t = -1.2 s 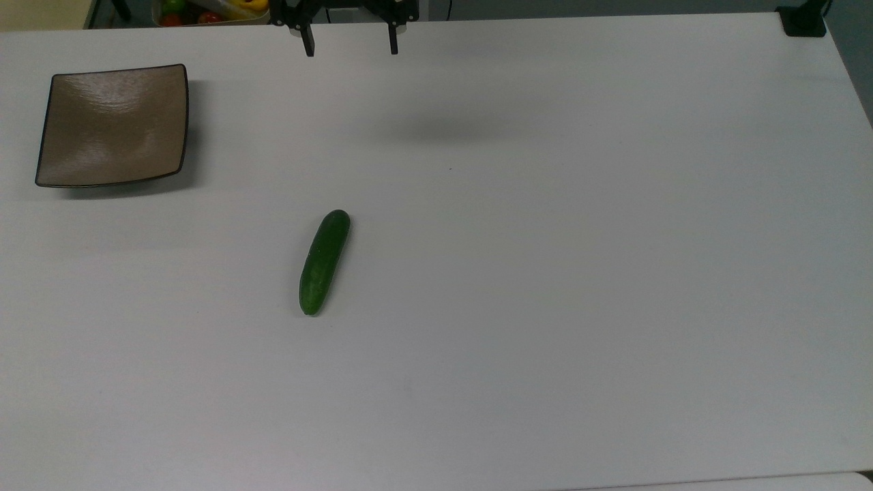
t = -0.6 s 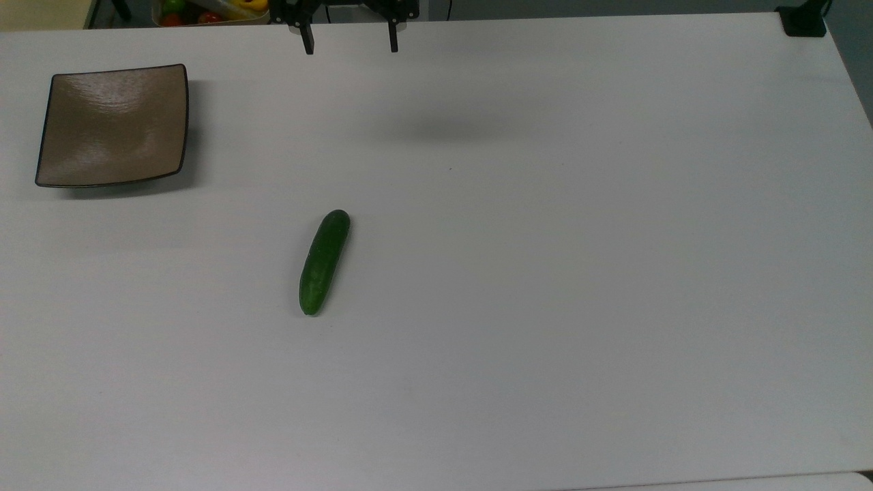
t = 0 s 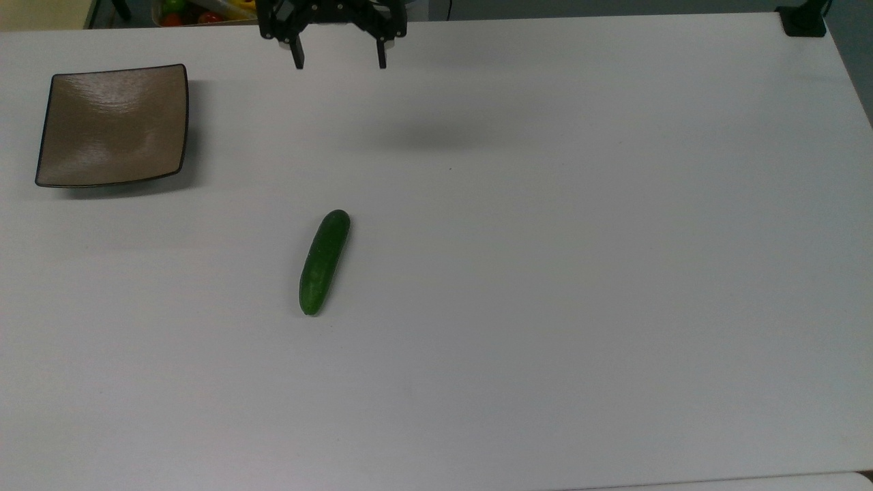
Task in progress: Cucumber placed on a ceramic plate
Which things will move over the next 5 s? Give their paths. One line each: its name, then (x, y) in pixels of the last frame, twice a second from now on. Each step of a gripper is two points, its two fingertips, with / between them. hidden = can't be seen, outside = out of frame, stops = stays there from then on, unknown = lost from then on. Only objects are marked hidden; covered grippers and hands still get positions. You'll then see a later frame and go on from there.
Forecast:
green cucumber: (323, 262) (323, 262) (323, 262) (323, 262) (323, 262) (323, 262) (318, 259) (302, 235) (265, 156) (226, 57) (165, 40)
black two-finger gripper: (300, 68)/(383, 68) (271, 139)/(351, 142) (269, 201)/(343, 207) (273, 240)/(341, 246) (279, 250)/(343, 257) (294, 257)/(341, 262) (302, 260)/(335, 263) (286, 237)/(321, 240) (247, 156)/(287, 160) (208, 57)/(251, 60) (146, 43)/(188, 43)

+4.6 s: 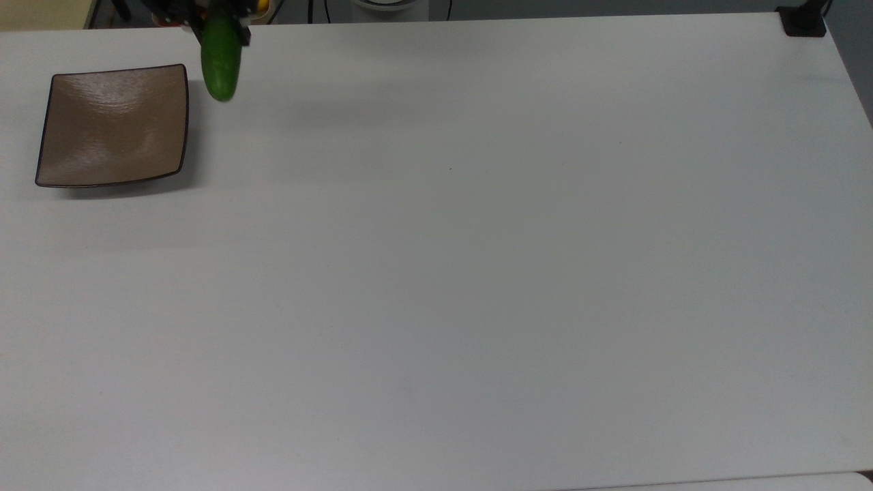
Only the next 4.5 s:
green cucumber: (221, 42) (155, 40) (97, 48) (94, 109) (101, 124) stops
black two-finger gripper: (202, 42)/(245, 45) (137, 43)/(178, 42) (80, 53)/(119, 49) (79, 112)/(114, 108) (80, 122)/(122, 116) (56, 106)/(125, 95) outside outside outside (318, 23)/(401, 20)

